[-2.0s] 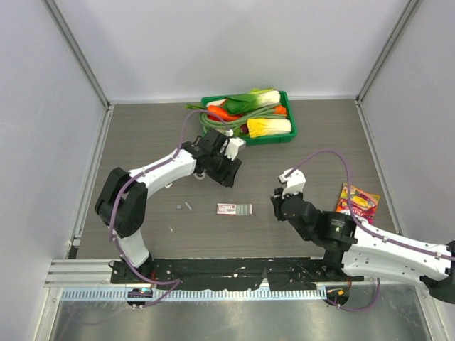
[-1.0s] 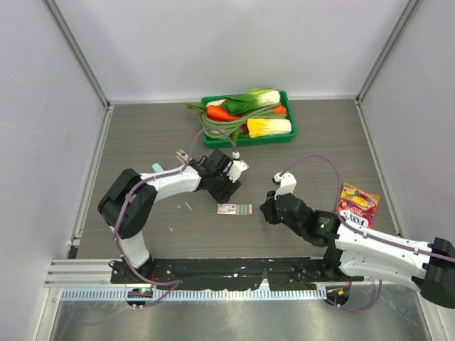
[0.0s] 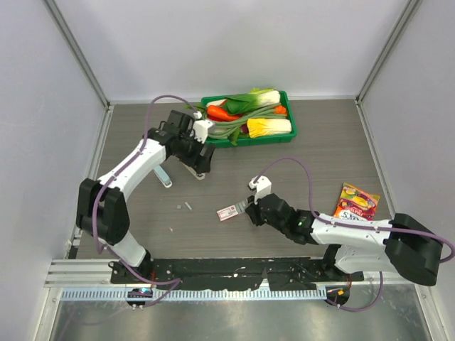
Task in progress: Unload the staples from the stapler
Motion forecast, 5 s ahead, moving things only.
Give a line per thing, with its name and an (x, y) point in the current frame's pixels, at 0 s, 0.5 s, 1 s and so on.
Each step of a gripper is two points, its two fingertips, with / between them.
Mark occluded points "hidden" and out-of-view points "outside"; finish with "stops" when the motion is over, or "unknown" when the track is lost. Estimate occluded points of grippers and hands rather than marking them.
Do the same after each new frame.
robot's left gripper: (195, 161)/(210, 170) (178, 174)/(194, 182) stops
robot's right gripper: (247, 209)/(250, 208) (245, 210)/(247, 208) (241, 208)/(244, 206) (240, 208)/(243, 206) (238, 206)/(241, 204) (238, 206)/(241, 204) (238, 206)/(240, 204) (237, 208)/(242, 204) (236, 203)/(241, 199) (248, 204)/(250, 203) (251, 211)/(254, 209)

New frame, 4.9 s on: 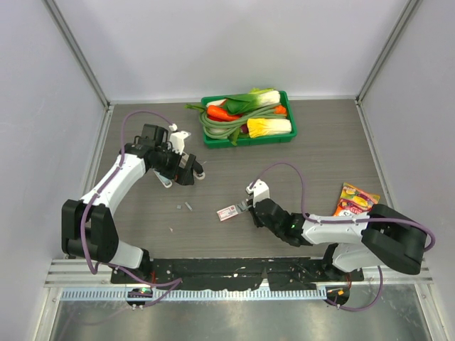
robot's right gripper: (251, 210)/(254, 208) (249, 210)/(252, 208) (246, 209)/(249, 207) (245, 209)/(248, 207) (243, 209)/(245, 207) (240, 210)/(242, 208) (236, 211)/(238, 210) (227, 205)/(231, 201) (240, 199)/(243, 196) (242, 212)/(250, 203) (236, 208)/(243, 195)

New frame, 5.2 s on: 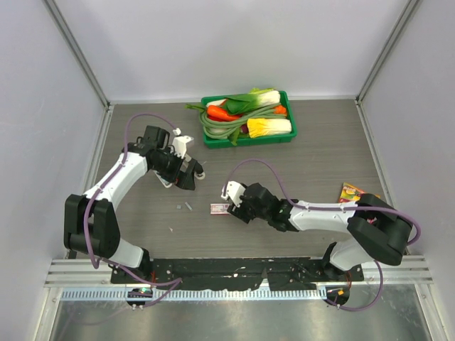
robot's right gripper: (237, 211)/(243, 198) (238, 213)/(243, 200) (236, 213)/(241, 201) (234, 212)/(238, 202) (233, 212)/(237, 203) (230, 213)/(234, 203) (233, 195)/(233, 195) (235, 201)/(235, 201) (234, 207)/(234, 207) (232, 207)/(232, 207) (225, 204)/(229, 199)

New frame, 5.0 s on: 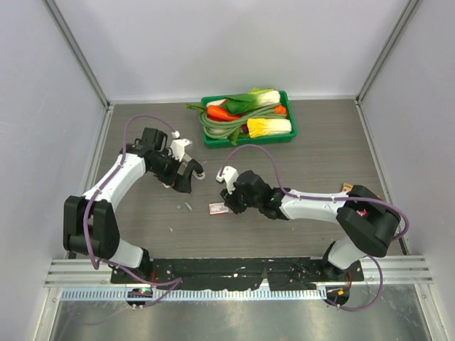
silver staple strip: (188, 206) hidden hidden hidden hidden (198, 179) (199, 181) (196, 185) (193, 183) (191, 185) (191, 187)
robot's left gripper: (174, 181)/(191, 191) (152, 179)/(170, 183) (150, 178)/(168, 184) (150, 178)/(168, 184) (150, 169)/(168, 179) (174, 157)/(186, 178) (179, 156)/(179, 187) (188, 176)/(183, 194) (192, 176)/(187, 194) (193, 179)/(190, 186) (191, 183)/(190, 187)
robot's right gripper: (225, 205)/(229, 199) (189, 215)/(193, 206) (188, 210)/(193, 201) (190, 207)/(191, 205) (197, 200)/(198, 199) (200, 180)/(201, 179) (204, 184)/(204, 184) (200, 186)/(201, 186) (197, 185)/(197, 185) (194, 186)/(195, 186) (194, 182)/(196, 180)

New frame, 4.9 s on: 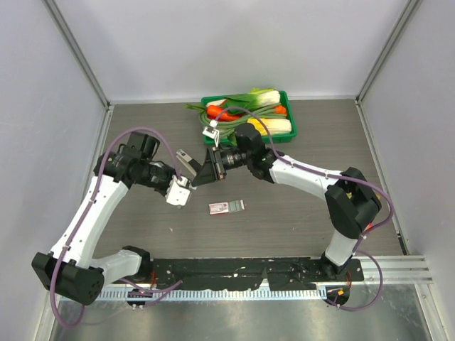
silver staple strip: (191, 186) (198, 192) (204, 195) (204, 197) (205, 197) (205, 197) (205, 196) (207, 192) hidden hidden hidden
robot's left gripper: (191, 183)/(189, 187) (195, 191)/(195, 194) (203, 197)/(202, 200) (204, 199)/(204, 202) (204, 199)/(204, 202) (204, 199)/(204, 202) (205, 198)/(205, 201) (206, 190)/(206, 204) (202, 174)/(210, 190) (205, 177)/(216, 190) (206, 185)/(217, 197)
robot's right gripper: (193, 184)/(195, 183) (215, 184)/(220, 174) (207, 198)/(209, 184) (204, 198)/(205, 189) (206, 200)/(206, 194) (207, 200)/(207, 197) (205, 199)/(206, 193) (208, 196)/(208, 193) (237, 203)/(239, 200) (242, 204)/(245, 202) (239, 207)/(242, 205)

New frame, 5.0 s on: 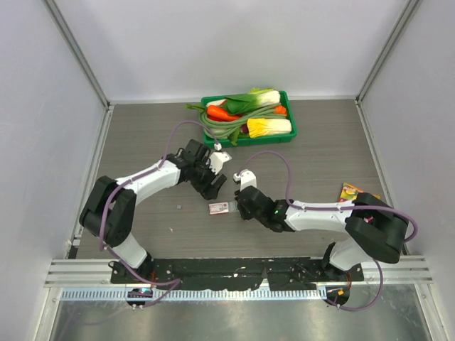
robot's right gripper: (239, 207)/(242, 205) (235, 204)/(238, 203) (235, 205)/(238, 204) (234, 205)/(237, 204) (234, 205)/(237, 204) (232, 206)/(238, 203) (234, 203)/(237, 202) (239, 203)/(239, 203) (238, 206)/(238, 206) (235, 208)/(235, 208) (241, 196)/(241, 195)

